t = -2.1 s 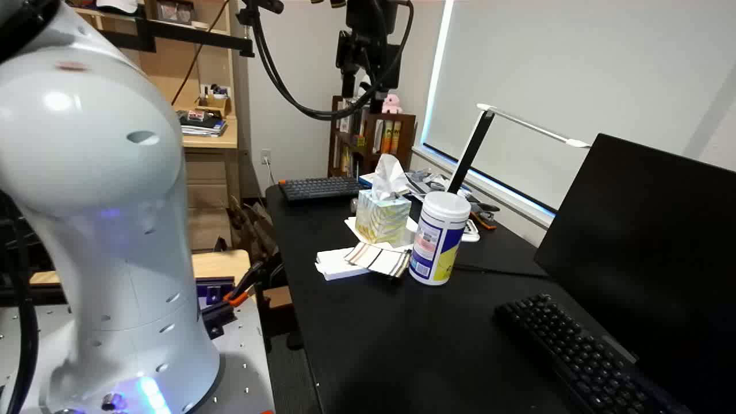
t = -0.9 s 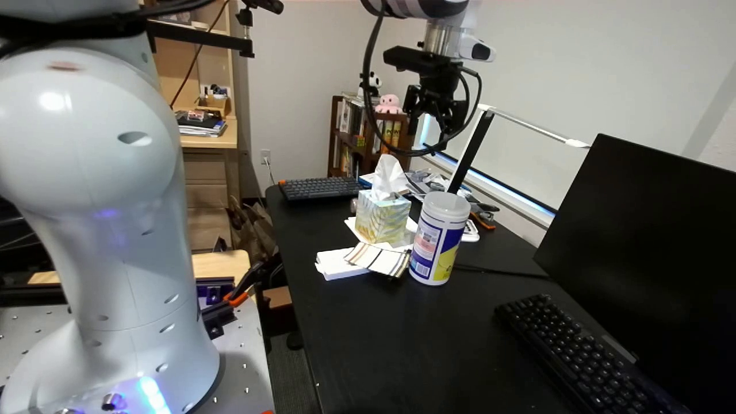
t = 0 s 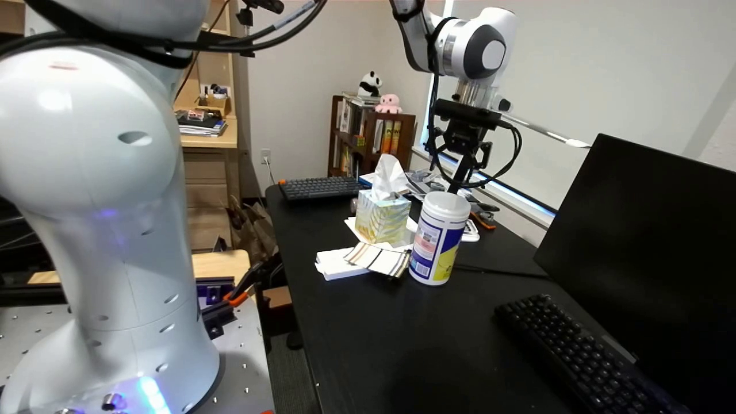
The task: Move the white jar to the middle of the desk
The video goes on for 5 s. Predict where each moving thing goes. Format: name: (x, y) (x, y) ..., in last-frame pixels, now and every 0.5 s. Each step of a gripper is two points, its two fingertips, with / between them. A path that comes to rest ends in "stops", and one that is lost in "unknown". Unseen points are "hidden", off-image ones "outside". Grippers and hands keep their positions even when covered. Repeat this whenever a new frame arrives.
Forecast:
gripper: (466, 182)/(434, 171) (476, 197)/(441, 189) (467, 204)/(433, 197) (469, 203)/(433, 195) (462, 210)/(425, 200) (457, 219)/(420, 208) (458, 221)/(421, 210) (463, 216)/(426, 205) (468, 208)/(433, 199) (462, 220)/(429, 210) (454, 231)/(423, 220)

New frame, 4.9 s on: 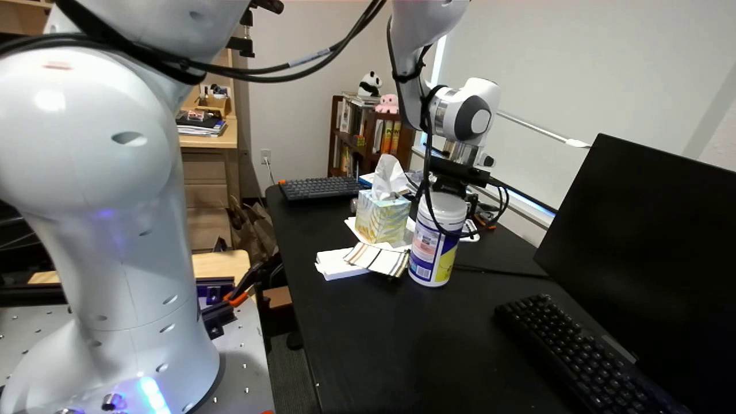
white wipes jar with blue and yellow label: (438, 239) (439, 241) (442, 247) (444, 258) (444, 272) (443, 289) (444, 296) stops
gripper: (455, 230)/(423, 219) (459, 237)/(427, 226) (463, 244)/(429, 235) (470, 256)/(434, 245) (467, 261)/(429, 247) (478, 270)/(436, 253) (481, 264)/(439, 246) (447, 226)/(412, 213) (430, 213)/(402, 199) (389, 215)/(363, 202) (391, 224)/(367, 209)

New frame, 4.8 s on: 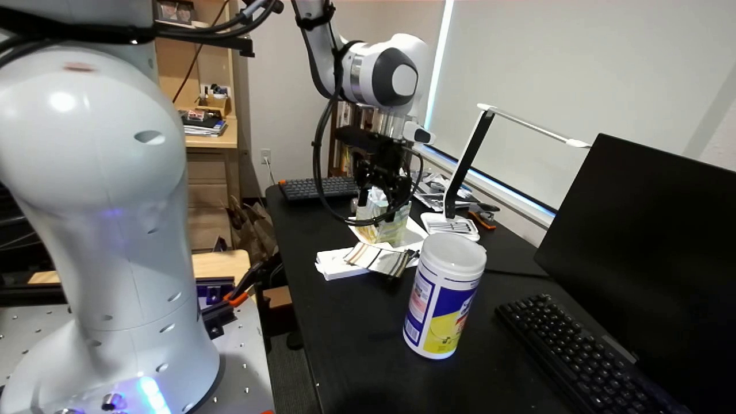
white wipes jar with blue and yellow label: (444, 296) (444, 296) (444, 296) (446, 296) (453, 296) (470, 298) (474, 303) (486, 322) (507, 347) (526, 368) (546, 389)
gripper: (388, 221)/(363, 207) (398, 226)/(374, 209) (416, 239)/(390, 220) (409, 255)/(383, 235) (413, 268)/(388, 247) (434, 274)/(409, 252) (444, 271)/(430, 246) (453, 288)/(452, 261) (472, 306)/(485, 278) (470, 338)/(503, 316) (493, 366)/(546, 352)

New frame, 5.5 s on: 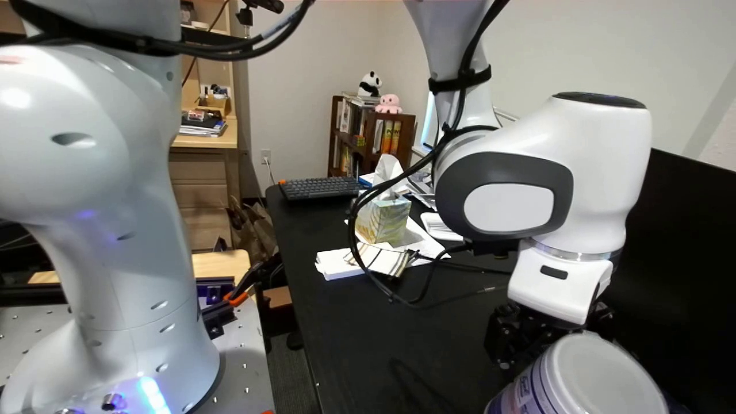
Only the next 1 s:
white wipes jar with blue and yellow label: (569, 413) (553, 391) (552, 390)
gripper: (509, 376)/(572, 367) (480, 320)/(523, 303) (462, 275)/(490, 253)

